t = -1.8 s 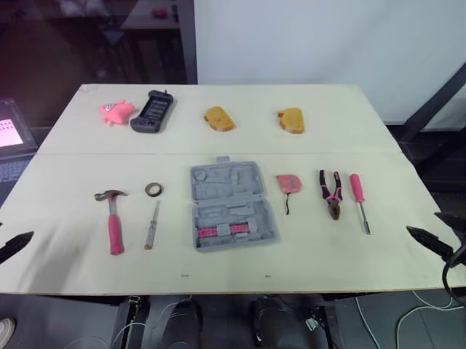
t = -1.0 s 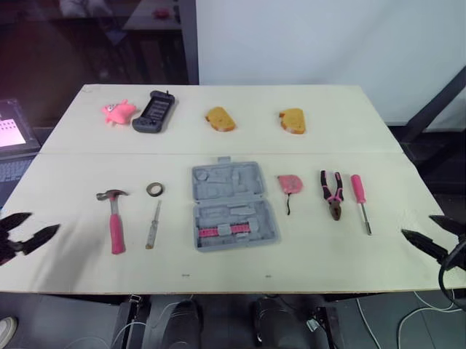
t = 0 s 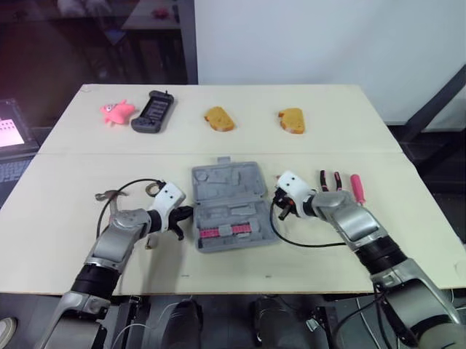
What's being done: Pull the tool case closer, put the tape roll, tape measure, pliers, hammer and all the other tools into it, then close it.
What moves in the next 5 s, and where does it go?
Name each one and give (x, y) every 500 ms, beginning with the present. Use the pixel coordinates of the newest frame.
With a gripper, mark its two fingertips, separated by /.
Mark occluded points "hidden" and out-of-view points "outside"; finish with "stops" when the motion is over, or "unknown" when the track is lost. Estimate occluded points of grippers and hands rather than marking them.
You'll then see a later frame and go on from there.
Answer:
gray tool case: (232, 208) (230, 213) (222, 227) (218, 246) (217, 254) (217, 257) stops
left gripper: (194, 211)/(192, 208) (196, 211)/(193, 209) (189, 222)/(186, 220) (183, 239)/(180, 237) (181, 246)/(178, 244) (181, 251)/(178, 249) (171, 251)/(168, 249) (147, 248)/(144, 245) (88, 250)/(74, 241) (63, 245)/(38, 229) (105, 217)/(87, 198)
right gripper: (274, 201)/(275, 198) (265, 208)/(266, 205) (256, 222)/(257, 220) (253, 237)/(254, 234) (252, 243)/(253, 240) (252, 246)/(253, 244) (259, 248)/(261, 245) (288, 237)/(290, 234) (352, 239)/(365, 228) (373, 242)/(395, 220) (320, 223)/(337, 194)

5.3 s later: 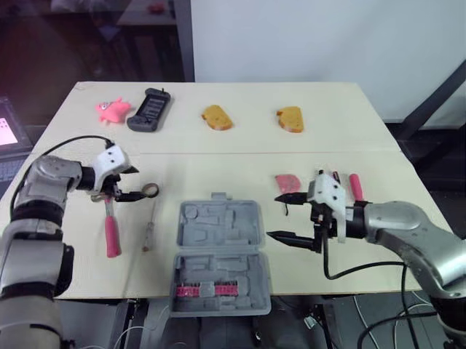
black tape roll: (152, 190) (152, 190) (152, 188) (149, 185) (143, 183) (138, 182) (138, 182) (139, 182) (140, 182) (139, 178) (153, 178)
left gripper: (146, 196)/(139, 171) (144, 204)/(143, 177) (146, 199)/(146, 183) (145, 186)/(144, 182) (143, 180)/(141, 176) (139, 176)/(135, 169) (133, 179)/(121, 161) (142, 189)/(130, 170) (148, 195)/(139, 179) (144, 183)/(141, 180) (157, 185)/(155, 181)
right gripper: (266, 233)/(274, 199) (261, 235)/(270, 201) (262, 237)/(275, 204) (263, 236)/(278, 204) (260, 235)/(275, 204) (258, 235)/(273, 205) (260, 239)/(275, 208) (261, 241)/(277, 212) (263, 246)/(281, 217) (262, 246)/(280, 216) (254, 244)/(270, 213)

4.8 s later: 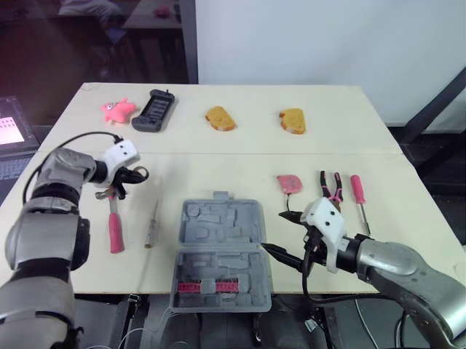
black tape roll: (141, 173) (168, 184) (183, 202) (191, 212) stops
left gripper: (145, 179)/(142, 175) (171, 191)/(169, 187) (185, 209)/(183, 205) (193, 220)/(192, 213) (193, 220)/(195, 209) (193, 218)/(196, 203) (194, 211)/(195, 196) (197, 214)/(197, 199) (197, 214)/(196, 200) (196, 213)/(194, 199) (195, 204)/(194, 189)
right gripper: (261, 244)/(278, 214) (245, 245)/(261, 213) (241, 244)/(258, 212) (239, 242)/(256, 211) (241, 241)/(259, 209) (243, 239)/(261, 208) (243, 240)/(261, 210) (244, 241)/(262, 211) (244, 241)/(263, 210) stops

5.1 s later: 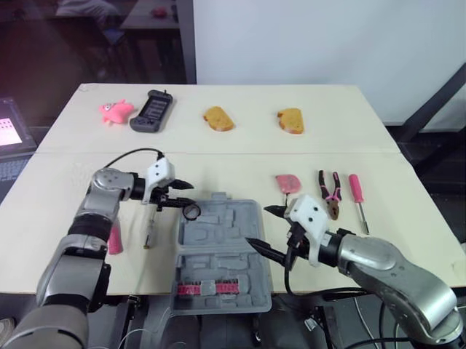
pink tape measure: (288, 184) (288, 184) (288, 184) (288, 184) (288, 184) (288, 184) (288, 184) (286, 184) (283, 191) (280, 227) (287, 264)
left gripper: (195, 202)/(194, 188) (96, 219)/(83, 193) (34, 270)/(12, 249) (38, 262)/(14, 240) (92, 253)/(72, 228) (141, 248)/(125, 219) (165, 246)/(151, 213) (174, 248)/(162, 212) (174, 252)/(164, 214) (178, 255)/(170, 218) (180, 257)/(175, 219)
right gripper: (245, 238)/(264, 208) (333, 229)/(354, 206) (383, 241)/(405, 220) (384, 249)/(406, 227) (342, 235)/(366, 216) (301, 217)/(329, 203) (280, 205)/(312, 199) (278, 200)/(298, 199) (284, 207)/(288, 207) (283, 245)/(287, 244) (288, 285)/(291, 280)

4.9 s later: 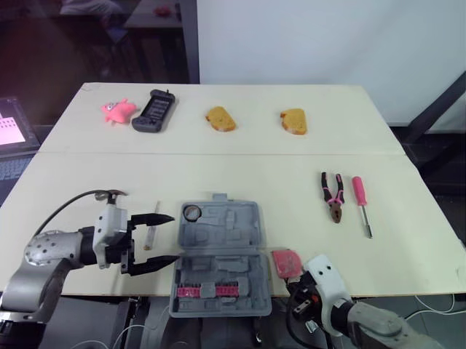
pink tape measure: (287, 264) (286, 264) (286, 265) (285, 265) (285, 265) (285, 264) (269, 220) (257, 206) (248, 210) (240, 213) (240, 213)
left gripper: (180, 257)/(175, 219) (180, 257)/(175, 219) (179, 257)/(175, 219) (177, 270)/(175, 229) (173, 284)/(172, 239) (173, 283)/(172, 238) (171, 268)/(168, 226) (171, 260)/(167, 220) (173, 257)/(168, 217) stops
right gripper: (287, 285)/(291, 283) (293, 286)/(292, 269) (299, 286)/(294, 254) (303, 287)/(289, 249) (291, 281)/(280, 247) (285, 278)/(280, 250) (267, 234)/(267, 207) (255, 219)/(257, 193) (247, 222)/(248, 200) (240, 224)/(241, 204) (239, 224)/(240, 202)

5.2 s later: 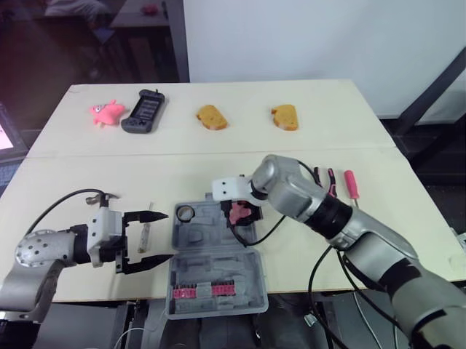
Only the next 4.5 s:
left gripper: (174, 255)/(169, 216) (174, 254)/(169, 215) (173, 256)/(168, 217) (173, 255)/(168, 216) (173, 255)/(168, 217) (155, 251)/(146, 215) (79, 250)/(58, 224) (50, 261)/(26, 238) (97, 254)/(79, 226) (166, 257)/(157, 221)
right gripper: (238, 224)/(240, 201) (235, 217)/(236, 203) (233, 213)/(237, 201) (239, 214)/(244, 204) (240, 216)/(245, 207) (258, 219)/(265, 207) (346, 234)/(360, 215) (366, 249)/(385, 226) (340, 234)/(365, 218) (313, 212)/(347, 208)

